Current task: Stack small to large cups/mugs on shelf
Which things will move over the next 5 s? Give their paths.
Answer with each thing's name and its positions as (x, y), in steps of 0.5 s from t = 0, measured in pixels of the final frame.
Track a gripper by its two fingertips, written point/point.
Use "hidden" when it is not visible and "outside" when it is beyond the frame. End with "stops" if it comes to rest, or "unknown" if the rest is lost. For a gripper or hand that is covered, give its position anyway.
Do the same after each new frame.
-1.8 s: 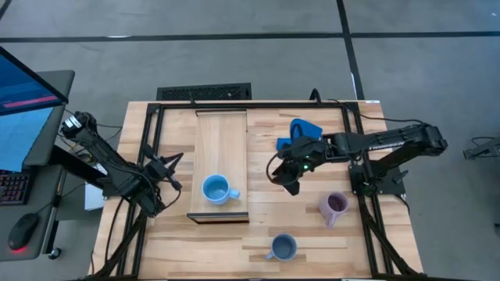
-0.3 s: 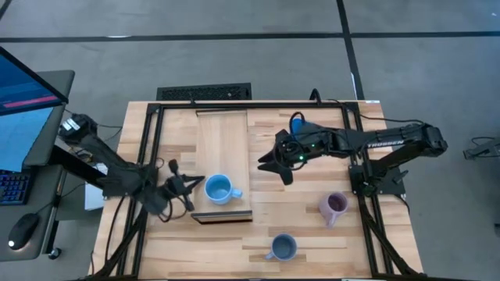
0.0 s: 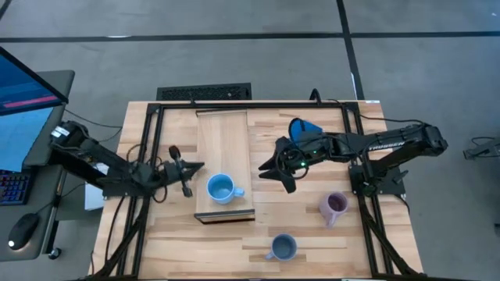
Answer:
robot's left gripper: (204, 163)/(204, 163) (196, 149)/(196, 149) (188, 142)/(188, 142) (188, 143)/(188, 143) (188, 144)/(188, 144) (189, 145)/(189, 145) stops
robot's right gripper: (259, 176)/(259, 169) (260, 176)/(259, 169) (260, 176)/(259, 169) (268, 203)/(267, 195) (275, 226)/(276, 220) (276, 230)/(276, 224) (268, 233)/(268, 228) (268, 237)/(269, 232) (279, 248)/(280, 246) (271, 260)/(270, 259) (265, 252)/(263, 244)

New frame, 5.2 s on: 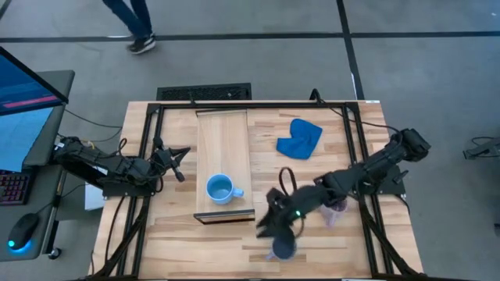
robot's right gripper: (258, 239)/(257, 229) (276, 247)/(275, 231) (275, 262)/(275, 246) (282, 267)/(283, 251) (283, 270)/(286, 255) (282, 270)/(286, 256) (281, 267)/(284, 252) (285, 266)/(288, 251) (284, 269)/(286, 255) (289, 254)/(289, 253) (291, 226)/(292, 225)

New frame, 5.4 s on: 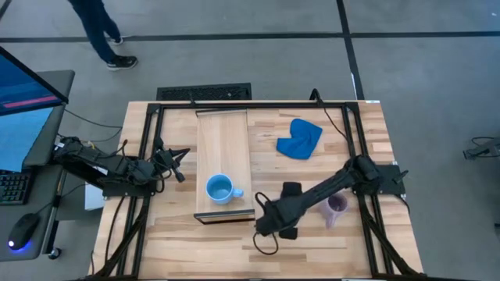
blue-grey mug: hidden hidden hidden hidden hidden (295, 165) (290, 182) (282, 190) (280, 192) (284, 193) (286, 198)
robot's left gripper: (190, 149)/(190, 149) (190, 149)/(190, 149) (190, 149)/(190, 149) (190, 149)/(190, 149) (191, 151)/(191, 151) (193, 155)/(193, 155) (194, 156)/(194, 156) (194, 157)/(194, 157) stops
robot's right gripper: (290, 209)/(290, 208) (292, 194)/(292, 193) (296, 169)/(297, 168) (305, 139)/(306, 139) (294, 153)/(294, 152) (282, 170)/(283, 170) (278, 184)/(279, 184) (267, 189)/(268, 190) (267, 189)/(268, 190) (275, 189)/(275, 190) (278, 189)/(279, 190)

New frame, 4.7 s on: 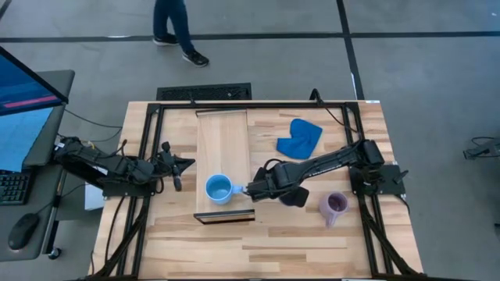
blue-grey mug: (287, 193) (286, 201) (285, 209) (282, 212) (281, 214) (284, 214) stops
robot's right gripper: (279, 188)/(279, 189) (275, 193)/(276, 194) (274, 208)/(274, 208) (271, 211)/(272, 211) (269, 210)/(274, 213) (271, 210)/(276, 213) (273, 209)/(278, 211) (274, 195)/(279, 197) (274, 188)/(279, 185) (274, 185)/(277, 180) (259, 181)/(263, 176)

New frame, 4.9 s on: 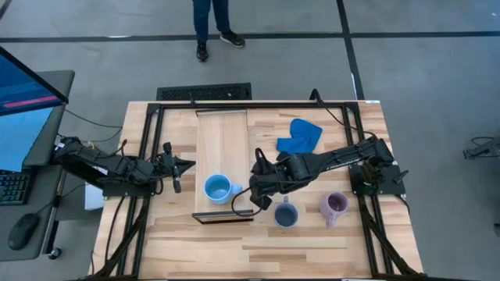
blue-grey mug: (286, 213) (286, 213) (286, 213) (286, 213) (286, 213) (286, 213) (286, 213) (286, 213) (285, 213) (282, 210) (283, 196)
robot's right gripper: (262, 183)/(265, 178) (260, 180)/(263, 175) (279, 199)/(278, 193) (286, 205)/(285, 199) (279, 209)/(277, 203) (281, 209)/(279, 204) (278, 206)/(275, 201) (277, 209)/(275, 204) (276, 204)/(275, 203) (278, 201)/(278, 201) (281, 188)/(281, 188)

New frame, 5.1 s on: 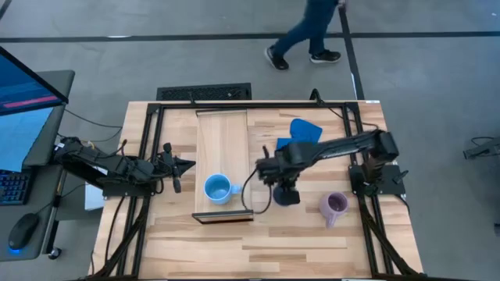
blue-grey mug: (284, 193) (277, 167) (271, 141) (260, 133) (249, 137) (240, 140) (229, 147) stops
robot's right gripper: (282, 184)/(282, 184) (291, 150)/(291, 150) (285, 126)/(285, 126) (276, 124)/(276, 124) (256, 131)/(256, 131) (249, 133)/(249, 133) (242, 135)/(242, 135) (245, 137)/(245, 137) (245, 137)/(245, 137) (243, 138)/(243, 138) (240, 138)/(240, 138)

